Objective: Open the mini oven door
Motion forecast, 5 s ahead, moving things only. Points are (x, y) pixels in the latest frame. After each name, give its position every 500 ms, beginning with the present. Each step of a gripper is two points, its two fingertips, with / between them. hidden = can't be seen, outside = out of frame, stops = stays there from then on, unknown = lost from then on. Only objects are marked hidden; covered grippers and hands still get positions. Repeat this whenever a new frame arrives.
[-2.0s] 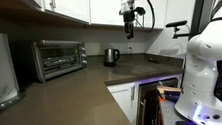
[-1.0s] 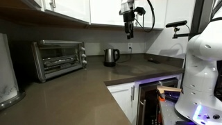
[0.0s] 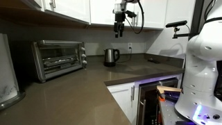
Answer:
gripper: (121, 37)/(117, 38) (110, 34)/(105, 34) (107, 34)/(103, 35) (101, 39)/(96, 39) (94, 44)/(87, 45) (89, 44)/(81, 44) (89, 43)/(82, 43) (84, 40)/(75, 40) (79, 36)/(71, 36) (75, 37)/(67, 37) (73, 38)/(65, 37)

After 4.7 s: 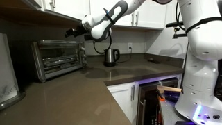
mini oven glass door with metal handle: (61, 58) (61, 58) (61, 58) (62, 58) (63, 58) (64, 58) (66, 59) (67, 59) (67, 59) (68, 60) (70, 61)
gripper: (74, 36)/(66, 37) (72, 40)/(64, 40) (72, 40)/(64, 39) (74, 41)/(65, 40) (77, 41)/(68, 41) (79, 43)/(70, 42) (80, 46)/(71, 45) (82, 47)/(73, 47) (84, 47)/(75, 47) (82, 48)/(72, 48) (84, 52)/(74, 52)

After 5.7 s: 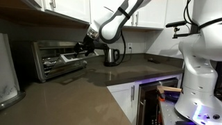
gripper: (85, 56)/(75, 56) (86, 57)/(76, 57) (88, 54)/(78, 54) (89, 54)/(78, 54) (89, 60)/(78, 60) (89, 62)/(78, 62) (91, 56)/(80, 57) (92, 45)/(82, 45) (90, 43)/(81, 43) (86, 54)/(76, 53) (88, 57)/(77, 57)

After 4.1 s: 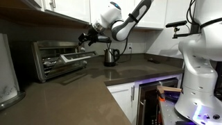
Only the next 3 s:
mini oven glass door with metal handle: (72, 64) (73, 65) (74, 67) (75, 68) (75, 71) (75, 76) (75, 76)
gripper: (89, 46)/(79, 45) (86, 55)/(76, 55) (88, 57)/(78, 57) (89, 61)/(78, 60) (88, 63)/(77, 62) (89, 63)/(78, 62) (94, 54)/(84, 55)

